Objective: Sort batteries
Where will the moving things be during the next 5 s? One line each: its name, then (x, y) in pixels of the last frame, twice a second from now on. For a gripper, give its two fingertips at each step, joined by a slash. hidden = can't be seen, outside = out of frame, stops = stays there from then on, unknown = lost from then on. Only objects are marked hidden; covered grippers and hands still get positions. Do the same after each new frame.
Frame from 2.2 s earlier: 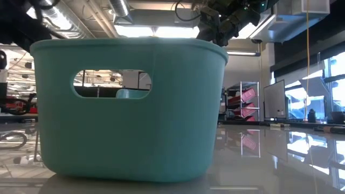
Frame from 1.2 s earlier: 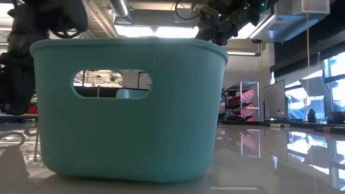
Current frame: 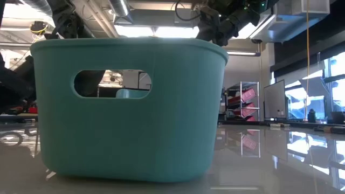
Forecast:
robot's left gripper: outside outside outside (2, 113)/(1, 113) outside outside outside outside outside (19, 93)/(18, 92) (23, 102)/(21, 102)

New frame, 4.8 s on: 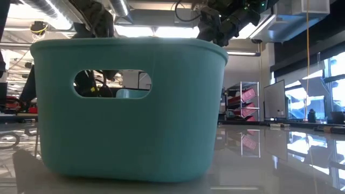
light-coloured battery: hidden hidden hidden hidden hidden hidden hidden hidden (108, 87) (102, 93) hidden
robot's left gripper: (25, 99)/(22, 99) (2, 106)/outside (9, 112)/(7, 112) outside outside outside outside outside (54, 108)/(55, 107) (112, 86)/(113, 85) (145, 69)/(146, 67)

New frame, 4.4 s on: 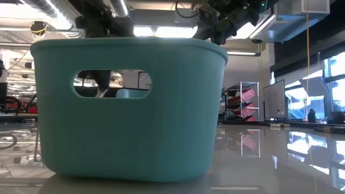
robot's left gripper: (105, 90)/(106, 89) (137, 75)/(139, 73) (162, 55)/(163, 53) (173, 74)/(174, 72) (173, 100)/(175, 98) (169, 104)/(175, 95) (89, 84)/(93, 77) outside outside outside outside
robot's right gripper: (188, 48)/(193, 60) (188, 47)/(193, 60) (187, 45)/(192, 59) (204, 51)/(210, 62) (208, 51)/(214, 61) (208, 51)/(214, 61) (207, 50)/(213, 60) (202, 46)/(207, 56) stops

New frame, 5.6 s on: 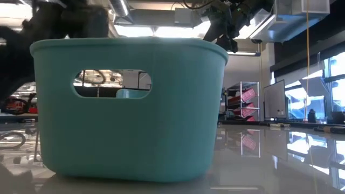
robot's left gripper: outside outside outside outside outside outside (122, 34)/(126, 26) (134, 48)/(135, 41) (142, 73)/(145, 66) (133, 80)/(138, 74) (138, 78)/(141, 72)
robot's right gripper: (202, 46)/(207, 56) (202, 46)/(207, 56) (199, 42)/(203, 52) (198, 42)/(202, 52) (198, 42)/(202, 52) (197, 43)/(203, 52) (214, 51)/(222, 59) (223, 56)/(234, 62) (201, 65)/(207, 72) (212, 90)/(220, 95) (228, 104)/(239, 106)

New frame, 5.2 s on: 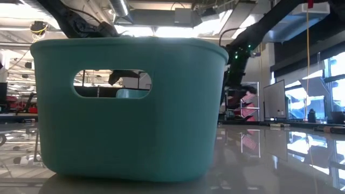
robot's left gripper: (140, 77)/(143, 70) (148, 68)/(150, 60) (149, 65)/(150, 56) (149, 65)/(150, 56) (149, 65)/(150, 56) (147, 69)/(149, 61) (143, 75)/(145, 66) (146, 73)/(148, 64) (149, 71)/(151, 61) stops
robot's right gripper: (220, 106)/(231, 108) (216, 119)/(226, 121) (219, 127)/(227, 128) (223, 128)/(225, 128) (213, 102)/(214, 103) (186, 68)/(187, 69) (182, 43)/(183, 44) (166, 27)/(167, 30) (183, 76)/(184, 78) (181, 87)/(182, 89) (178, 81)/(189, 94)

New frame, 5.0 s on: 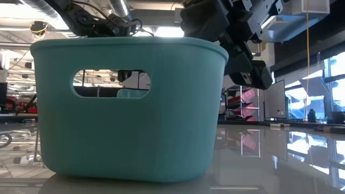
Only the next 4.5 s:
robot's left gripper: (149, 71)/(151, 61) (149, 71)/(150, 62) (148, 73)/(149, 64) (148, 72)/(149, 64) (148, 77)/(151, 68) (148, 78)/(151, 70) stops
robot's right gripper: (178, 81)/(189, 94) (177, 37)/(186, 50) (249, 66)/(256, 70) (281, 82)/(286, 82) (324, 111)/(327, 110) (335, 126)/(338, 125) (334, 135)/(338, 134) (323, 131)/(325, 131) (232, 80)/(233, 82) (179, 80)/(180, 82)

